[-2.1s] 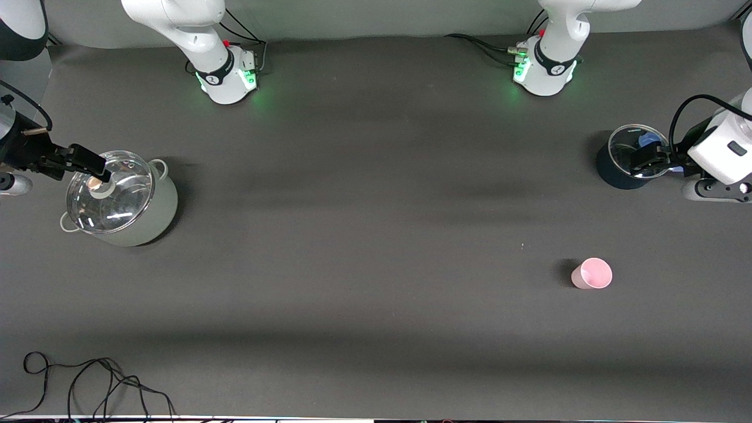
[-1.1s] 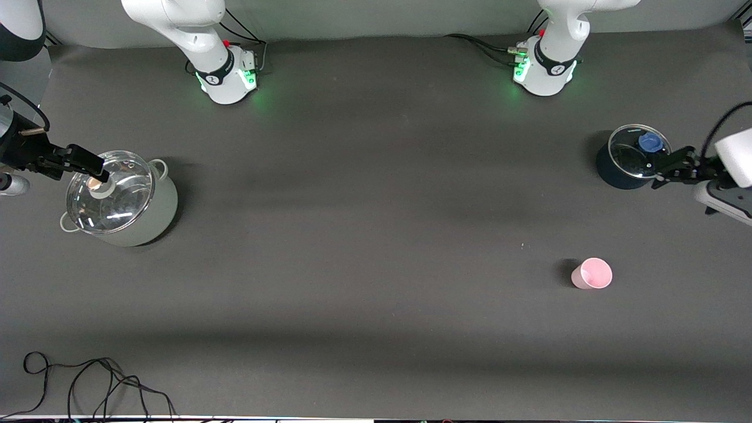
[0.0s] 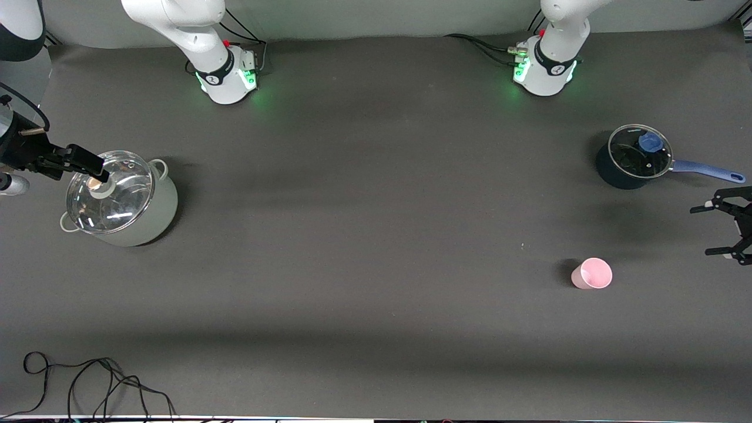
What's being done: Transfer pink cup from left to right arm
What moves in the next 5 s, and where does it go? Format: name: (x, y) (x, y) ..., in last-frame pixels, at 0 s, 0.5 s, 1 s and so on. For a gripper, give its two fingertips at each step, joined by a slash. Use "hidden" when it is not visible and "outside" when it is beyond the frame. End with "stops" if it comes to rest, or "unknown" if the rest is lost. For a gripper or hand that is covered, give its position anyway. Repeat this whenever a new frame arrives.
pink cup: (591, 274) (591, 274) (591, 274) (591, 274) (591, 274) (591, 274) (591, 274) (590, 275) (586, 280) (548, 284) (493, 258)
robot's left gripper: (691, 213)/(705, 251) (657, 221)/(666, 256) (629, 241)/(645, 274) (603, 251)/(620, 281) (594, 251)/(609, 281) (583, 254)/(597, 284) (576, 260)/(591, 290) (575, 267)/(585, 288) (571, 273)/(581, 295) (532, 271)/(540, 295) (479, 247)/(484, 273)

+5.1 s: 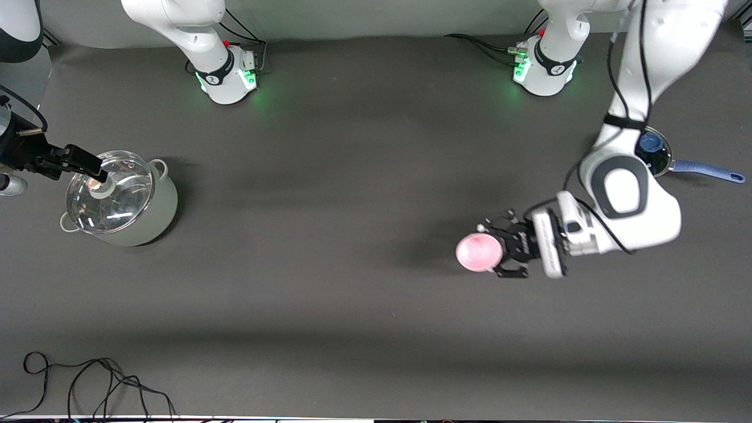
pink cup: (479, 251) (414, 180) (376, 137) (365, 129) (365, 135) (366, 141) stops
robot's left gripper: (465, 237)/(471, 264) (407, 172)/(409, 201) (374, 131)/(373, 160) (360, 125)/(360, 154) (361, 126)/(361, 155) (365, 140)/(367, 168) stops
robot's right gripper: (61, 176)/(104, 178) (74, 169)/(110, 177) (138, 132)/(160, 159) (236, 78)/(249, 117) (287, 46)/(296, 90) (332, 57)/(345, 97) (346, 87)/(358, 126) (346, 87)/(359, 127) (344, 90)/(357, 130) (346, 103)/(358, 143) (352, 119)/(358, 137)

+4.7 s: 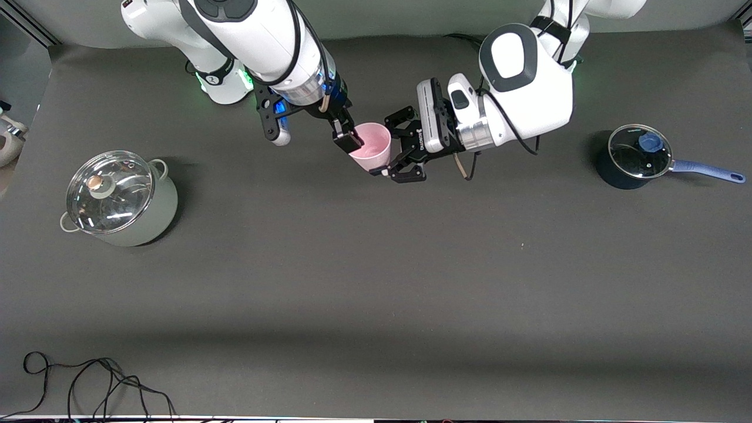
pink cup: (368, 146) (366, 143) (361, 144) (344, 154) (254, 149) (157, 158) (142, 175) (168, 197) (194, 219) (197, 226) (198, 229)
robot's left gripper: (365, 143)/(368, 172) (362, 140)/(364, 168) (363, 139)/(365, 169) (384, 151)/(391, 192) (478, 172)/(483, 213) (570, 162)/(583, 194) (615, 163)/(649, 184) (631, 163)/(675, 167) (625, 178)/(671, 178) (620, 176)/(666, 177) (618, 177)/(664, 178)
robot's right gripper: (348, 107)/(359, 144) (354, 127)/(356, 133) (355, 129)/(356, 131) (337, 139)/(338, 141) (239, 138)/(241, 139) (121, 152)/(122, 152) (102, 185)/(103, 185) (143, 214)/(145, 214) (183, 219)/(184, 220) (184, 224)/(186, 224) (170, 224)/(193, 226)

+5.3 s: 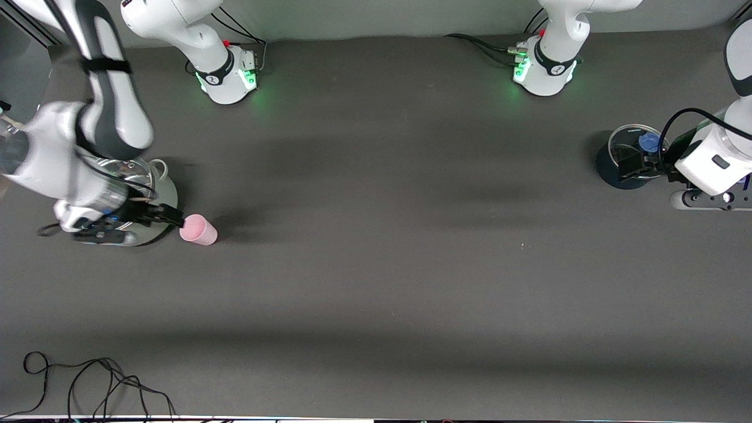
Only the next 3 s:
robot's left gripper: (620, 178)/(666, 178) (618, 178)/(664, 179) (617, 179)/(663, 180) (620, 185)/(667, 186) (624, 191)/(671, 191) stops
robot's right gripper: (150, 223)/(180, 224) (60, 192)/(101, 192) (30, 180)/(73, 181) (20, 176)/(62, 179) (18, 175)/(58, 178) (35, 163)/(81, 162) (57, 180)/(103, 178)

